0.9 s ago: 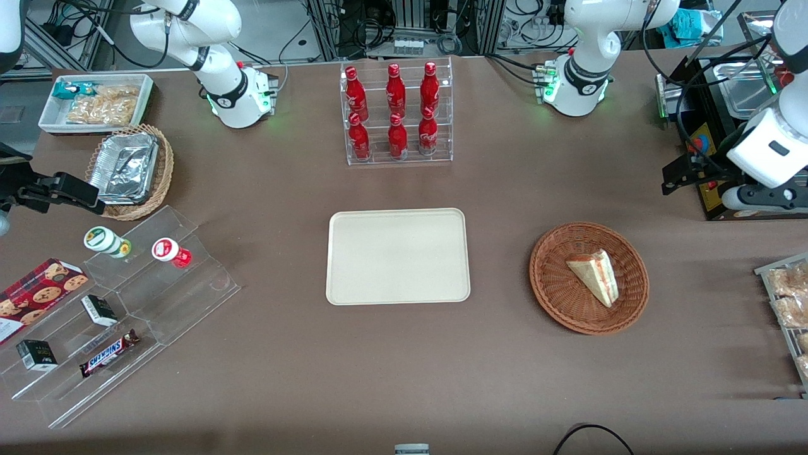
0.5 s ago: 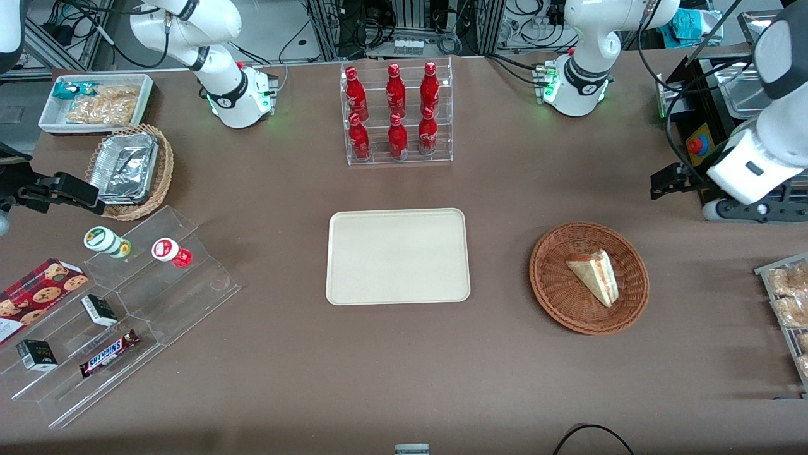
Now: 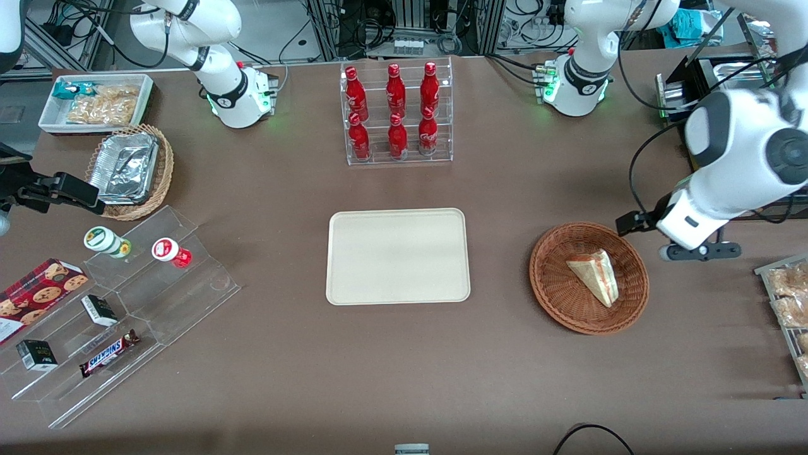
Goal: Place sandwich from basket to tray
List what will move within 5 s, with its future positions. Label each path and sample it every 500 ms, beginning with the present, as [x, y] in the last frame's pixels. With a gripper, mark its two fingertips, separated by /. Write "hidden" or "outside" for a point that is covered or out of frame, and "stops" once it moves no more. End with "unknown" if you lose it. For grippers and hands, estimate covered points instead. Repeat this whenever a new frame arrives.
triangular sandwich: [596, 276] [596, 276] [596, 276] [596, 276] [571, 276] [529, 274] [464, 269] [413, 264] [399, 262] stops
gripper: [622, 232]/[663, 230] [599, 254]/[630, 239] [589, 267]/[613, 245] [589, 272]/[602, 257] [587, 267]/[593, 262] [530, 264]/[536, 263] [458, 259]/[464, 258] [410, 245]/[415, 244] [397, 248]/[402, 247] [392, 251]/[407, 248] [389, 248]/[424, 240]

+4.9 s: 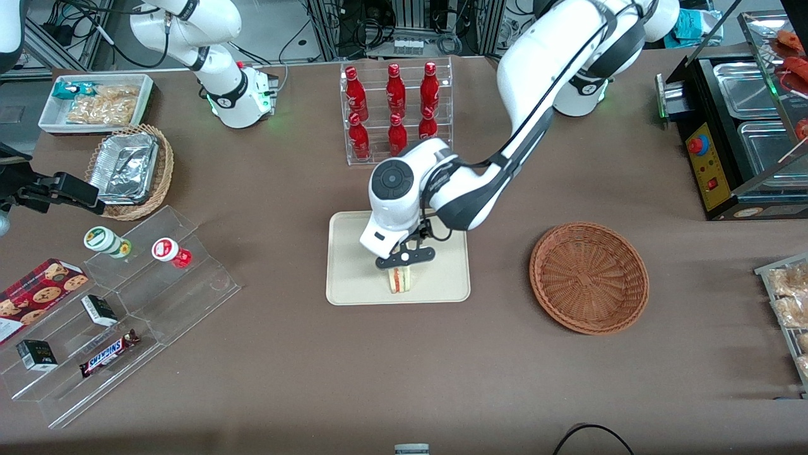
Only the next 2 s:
gripper: [384, 248]/[419, 242] [436, 256]/[473, 242] [507, 256]/[546, 244] [580, 224]/[624, 219] [639, 197]/[687, 199]

